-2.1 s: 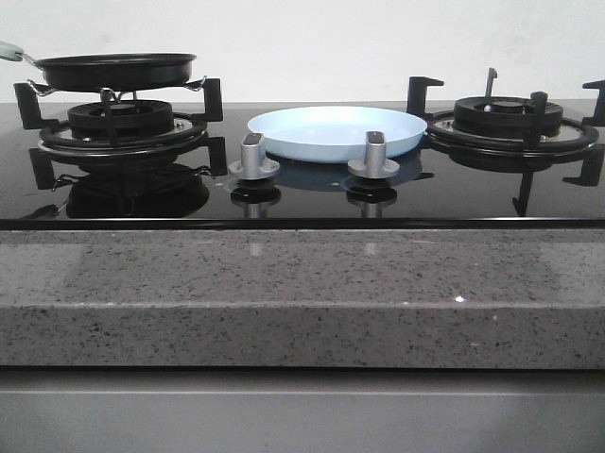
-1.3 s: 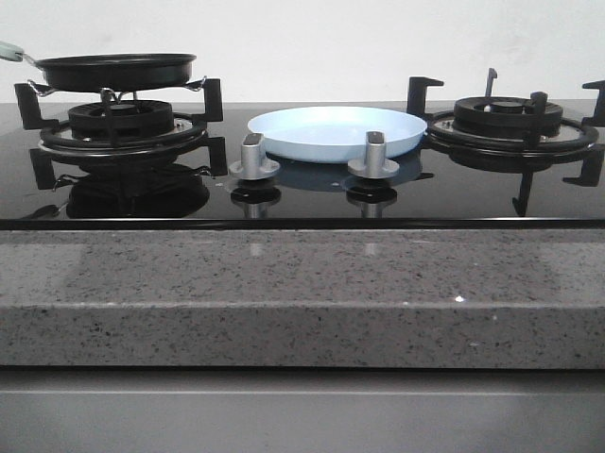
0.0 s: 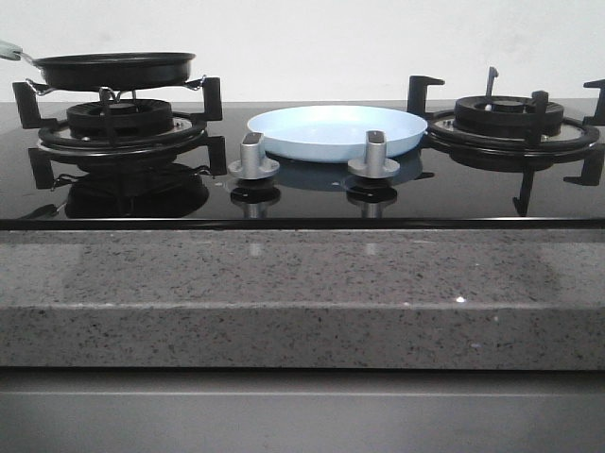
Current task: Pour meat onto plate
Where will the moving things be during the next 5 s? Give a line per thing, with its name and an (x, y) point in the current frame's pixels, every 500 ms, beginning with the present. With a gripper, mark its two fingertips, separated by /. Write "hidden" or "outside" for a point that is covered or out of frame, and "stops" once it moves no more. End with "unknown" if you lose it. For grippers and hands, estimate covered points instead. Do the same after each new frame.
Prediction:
light blue plate: (337, 133) (337, 133) (337, 133) (337, 133) (337, 133) (337, 133) (337, 133) (333, 133) (325, 131) (319, 108) (312, 70)
robot's right gripper: outside outside outside outside (476, 7)/(540, 18) (390, 74)/(443, 81) (381, 102)/(423, 107) (383, 115)/(420, 119) (398, 116)/(401, 116) (395, 34)/(398, 35) (402, 25)/(405, 26)

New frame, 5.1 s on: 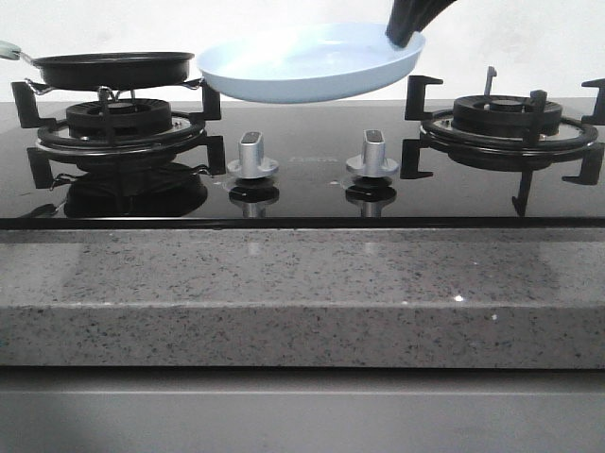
light blue plate: (311, 62) (306, 101) (307, 114) stops
black frying pan: (113, 72) (113, 72) (113, 72) (113, 72) (113, 72) (127, 62) (160, 38) (194, 14) (237, 3) (281, 8) (271, 7)
brown meat slices: hidden hidden hidden hidden hidden hidden hidden hidden hidden (288, 33) (289, 93)
robot's left gripper: outside outside outside outside outside (4, 54)/(14, 8) (16, 31)/(18, 18) outside outside outside outside
robot's right gripper: (400, 30)/(402, 31) (411, 77)/(414, 77) stops

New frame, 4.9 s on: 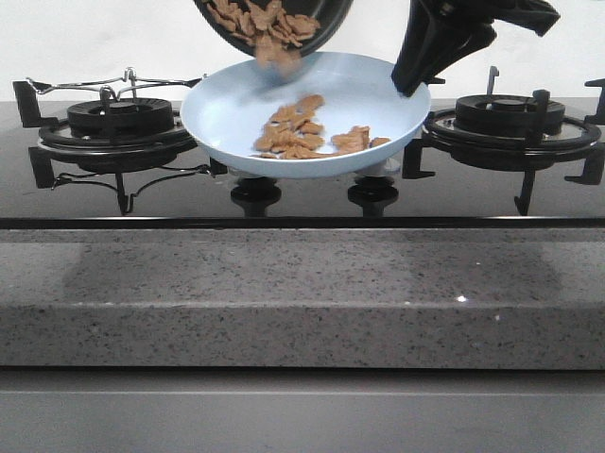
black frying pan: (271, 8) (271, 6) (270, 4) hidden (123, 34) (120, 49) (117, 65) (116, 71) stops
brown meat slices: (288, 90) (294, 109) (299, 128) (299, 128) (299, 128) (299, 128) (299, 128) (299, 128) (299, 128) (299, 128) (297, 114)
robot's left gripper: outside outside outside outside outside (11, 24)/(14, 12) (6, 55)/(17, 24) (1, 70)/(26, 16) (11, 27)/(14, 20) outside outside

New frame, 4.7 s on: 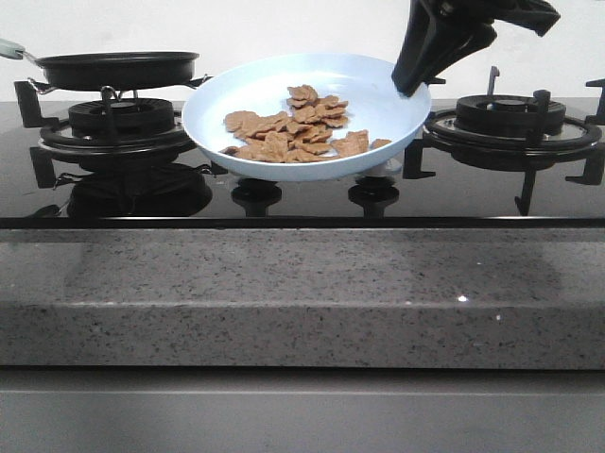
light blue plate: (306, 117) (306, 94) (305, 71) (310, 83) (318, 116) (321, 136) stops
brown meat slices: (299, 128) (296, 104) (294, 80) (298, 89) (307, 119) (311, 137) stops
robot's right gripper: (408, 74)/(411, 75) (408, 74)/(411, 75) (407, 63)/(410, 64) (405, 60)/(407, 61) (401, 112)/(403, 113) (392, 75)/(409, 83) (409, 31)/(409, 31) outside outside outside outside

